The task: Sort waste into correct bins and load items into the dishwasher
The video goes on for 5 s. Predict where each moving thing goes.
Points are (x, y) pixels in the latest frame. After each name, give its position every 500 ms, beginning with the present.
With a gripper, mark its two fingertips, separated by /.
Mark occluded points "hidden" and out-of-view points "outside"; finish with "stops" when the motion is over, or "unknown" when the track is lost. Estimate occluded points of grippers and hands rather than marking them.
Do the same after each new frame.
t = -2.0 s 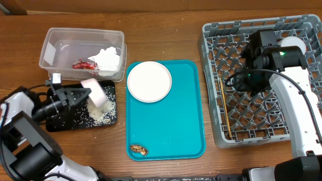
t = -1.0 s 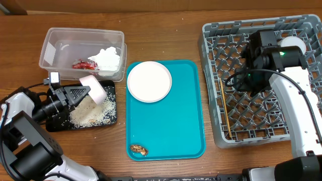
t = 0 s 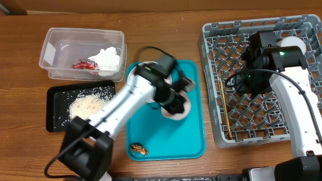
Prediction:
small pink bowl: (176, 106) (183, 116) (184, 114) (186, 112) (186, 108) (221, 65) (265, 42) (287, 47) (271, 47) hidden (259, 60)
robot's left gripper: (184, 112)/(184, 112) (174, 112)/(184, 118) (129, 94)/(150, 92) (123, 94)/(145, 91) (123, 94)/(145, 91) (123, 95)/(145, 91) (123, 95)/(145, 91) (123, 94)/(146, 91) (122, 95)/(146, 91) (118, 102)/(145, 98) (135, 133)/(156, 123)
robot's right gripper: (238, 90)/(248, 90) (234, 91)/(246, 92) (201, 94)/(212, 93) (193, 108)/(203, 107) (200, 114)/(201, 114) (234, 62)/(234, 63) (313, 48)/(313, 48) (296, 60)/(296, 60) (271, 69)/(279, 72) (252, 69)/(274, 76) (244, 73)/(272, 83)

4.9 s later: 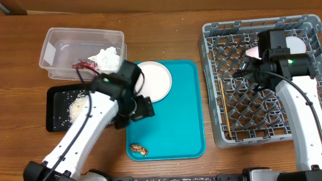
brown food scrap: (139, 149) (139, 149) (139, 149) (139, 149) (139, 149) (136, 149) (116, 124) (92, 114) (73, 111) (72, 115) (71, 117)
robot's left gripper: (129, 124)/(151, 115) (137, 154)/(156, 141) (130, 161)/(149, 147) (130, 156)/(149, 145) (133, 154)/(147, 147) (138, 151)/(139, 150) (119, 121)/(120, 121) (71, 110)/(72, 109) (71, 110)/(72, 110) (71, 116)/(77, 109) (74, 102)/(84, 92)
robot's right gripper: (244, 73)/(272, 83) (243, 75)/(271, 85) (243, 77)/(271, 86) (243, 79)/(271, 89) (242, 80)/(270, 89) (242, 80)/(270, 90) (242, 80)/(270, 90) (225, 67)/(249, 75) (181, 61)/(202, 61) (175, 63)/(195, 64) (165, 75)/(182, 74)

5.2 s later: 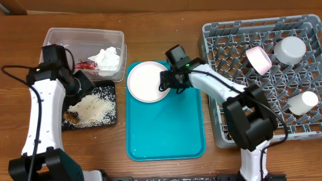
pale pink plate: (149, 81) (165, 69) (212, 40) (241, 34) (237, 41) (234, 42) stops
robot's left gripper: (82, 97)/(93, 88) (100, 100)/(112, 93) (104, 99)/(116, 93) (104, 100)/(116, 93) (103, 100)/(116, 94) (112, 87)/(130, 83) (110, 111)/(137, 109) (105, 113)/(133, 114) (96, 117)/(126, 118) stops
robot's right gripper: (164, 83)/(178, 83) (179, 86)/(179, 86) (254, 30)/(254, 31) (262, 53)/(262, 53) (235, 58)/(261, 63) (221, 57)/(248, 61) (219, 83)/(245, 86) (227, 99)/(255, 99) (232, 106)/(261, 105) (233, 108)/(262, 107) (235, 114)/(264, 111)

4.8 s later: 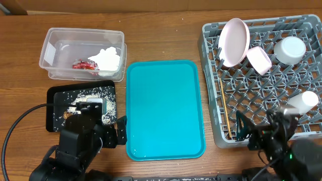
robot's left gripper: (96, 117)/(126, 118) (96, 117)/(126, 118) (96, 117)/(126, 118) (96, 117)/(126, 118) (96, 117)/(125, 118) (92, 115)/(119, 116) (102, 105)/(128, 110) stops
robot's right gripper: (237, 115)/(266, 112) (230, 105)/(258, 101) (229, 104)/(255, 102) stops

